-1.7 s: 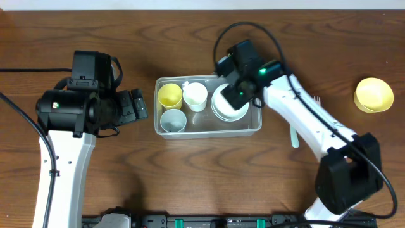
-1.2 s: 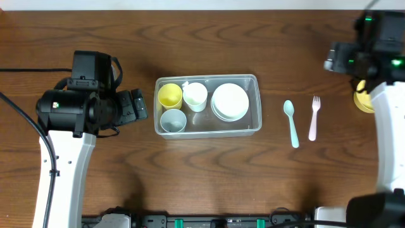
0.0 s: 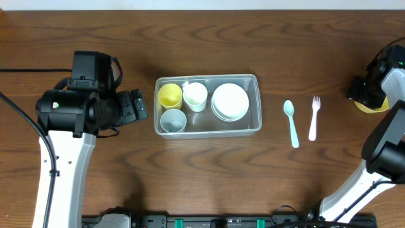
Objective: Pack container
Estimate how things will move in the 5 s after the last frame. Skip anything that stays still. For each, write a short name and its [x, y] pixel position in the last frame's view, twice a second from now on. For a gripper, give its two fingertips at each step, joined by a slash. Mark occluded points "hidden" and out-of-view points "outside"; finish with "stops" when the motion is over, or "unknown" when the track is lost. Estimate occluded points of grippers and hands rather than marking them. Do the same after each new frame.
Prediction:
yellow bowl: [373, 96] [371, 104] [337, 67] [265, 65] [233, 92] [230, 103] stops
robot's right gripper: [349, 96]/[362, 102] [356, 99]/[356, 99] [329, 64]/[329, 64] [241, 82]/[241, 82] [218, 103]/[227, 94] [220, 101]/[230, 91] [282, 60]/[311, 58] [317, 87]/[345, 94] [305, 100]/[330, 106] [301, 104]/[326, 110] [304, 105]/[325, 110]

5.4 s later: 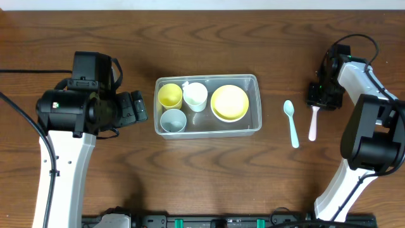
pink plastic fork: [315, 118] [313, 118] [313, 121] [270, 104] [231, 104] [217, 121] [214, 129] stops
robot's right gripper: [310, 106]/[320, 108] [311, 106]/[318, 108] [312, 109]/[318, 111] [289, 61]/[296, 59] [212, 108]/[214, 100] [207, 126]/[209, 113] [205, 127]/[215, 97] [256, 68]/[291, 53] [282, 92]/[313, 88] [273, 117]/[300, 114] [275, 120]/[302, 118]

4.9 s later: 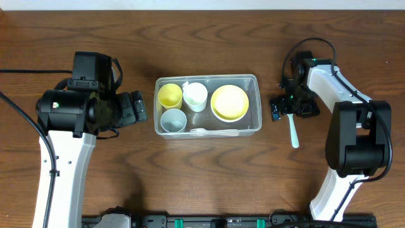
mint plastic spoon: [291, 123] [291, 123] [291, 123] [291, 123] [291, 124] [268, 118] [231, 109] [218, 119] [215, 125] stops
robot's left gripper: [104, 119]/[140, 110] [104, 120]/[140, 110] [104, 120]/[140, 110] [104, 120]/[140, 110] [104, 120]/[140, 110] [104, 120]/[140, 110] [104, 120]/[140, 110] [104, 120]/[140, 110] [104, 120]/[140, 110] [104, 104]/[141, 99] [119, 96]/[152, 97]
robot's right gripper: [274, 120]/[301, 118] [276, 122]/[304, 120] [283, 122]/[299, 121] [289, 122]/[293, 122] [290, 122]/[292, 121] [279, 79]/[282, 79] [215, 106]/[216, 104] [213, 117]/[215, 111] [212, 119]/[215, 107] [237, 67]/[257, 60] [300, 57]/[335, 62]

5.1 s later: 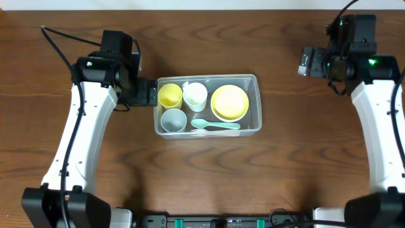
robot's left gripper: [119, 97]/[152, 98] [106, 104]/[144, 107] [96, 152]/[136, 156] [96, 153]/[136, 157] [96, 154]/[136, 157] [96, 154]/[136, 157] [96, 154]/[136, 157] [96, 154]/[136, 157] [100, 151]/[138, 153] [106, 128]/[141, 129] [107, 129]/[141, 129]
robot's right gripper: [302, 60]/[336, 65] [312, 94]/[350, 100] [306, 146]/[341, 151] [303, 152]/[335, 159] [301, 141]/[337, 140] [292, 126]/[331, 117] [285, 132]/[319, 123] stops

